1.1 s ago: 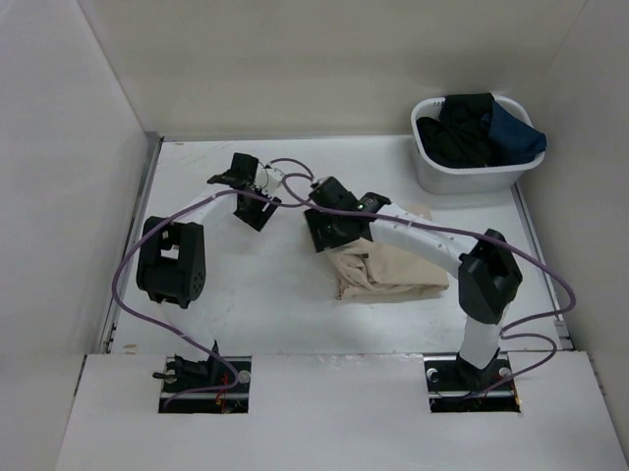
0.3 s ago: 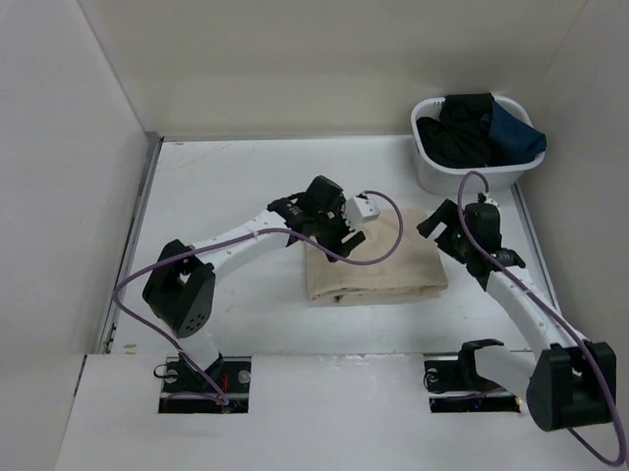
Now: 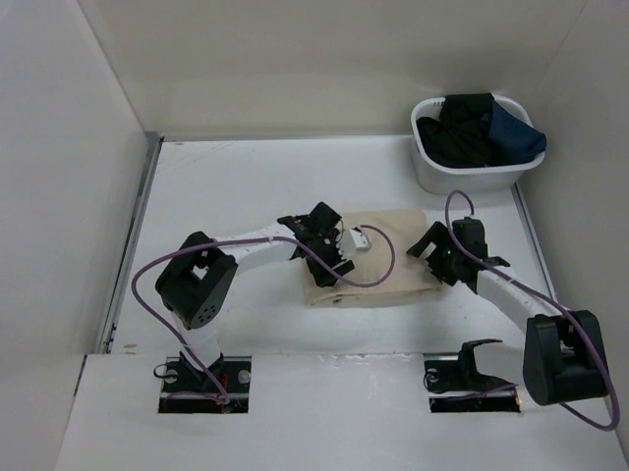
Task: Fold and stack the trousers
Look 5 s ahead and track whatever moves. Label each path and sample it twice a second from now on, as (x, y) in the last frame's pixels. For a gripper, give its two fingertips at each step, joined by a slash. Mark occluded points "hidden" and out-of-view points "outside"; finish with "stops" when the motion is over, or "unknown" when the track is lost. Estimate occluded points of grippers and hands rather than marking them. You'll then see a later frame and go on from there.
beige trousers: (371, 258) (352, 259) (351, 258) (348, 258) (348, 258) (348, 258) (348, 260) (349, 262) (348, 260) (347, 259) (343, 254)
robot's left gripper: (326, 266)/(333, 284) (287, 244)/(295, 266) (275, 262)/(288, 279) (262, 212)/(274, 225) (289, 211)/(298, 223) (301, 218)/(304, 222) (300, 217)/(301, 218) (290, 206)/(301, 215) (270, 180)/(289, 192) (278, 238)/(293, 248) (267, 231)/(281, 238)
robot's right gripper: (408, 251)/(430, 270) (397, 250)/(418, 269) (393, 221)/(412, 240) (386, 209)/(413, 215) (302, 280)/(323, 258) (289, 287)/(299, 276) (294, 290)/(294, 290) (287, 316)/(301, 288) (362, 227)/(389, 224) (392, 251)/(413, 264) (383, 241)/(387, 245)

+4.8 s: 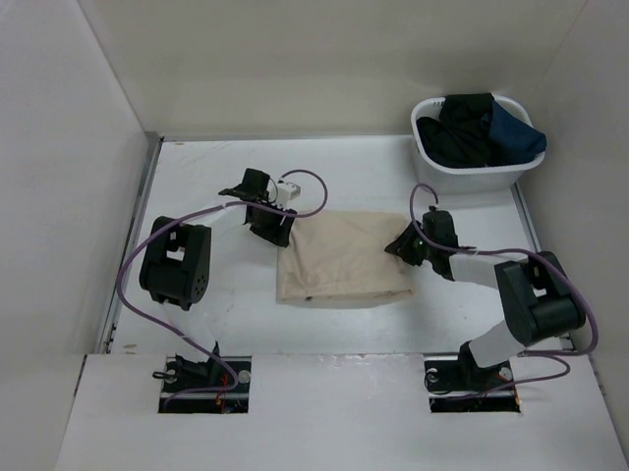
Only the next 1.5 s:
robot's left gripper: (274, 236)/(287, 244) (250, 223)/(268, 229) (186, 190)/(211, 193) (182, 188)/(209, 192)
robot's right gripper: (386, 248)/(391, 251) (382, 225)/(401, 241) (510, 204)/(536, 230) (529, 215)/(553, 245)

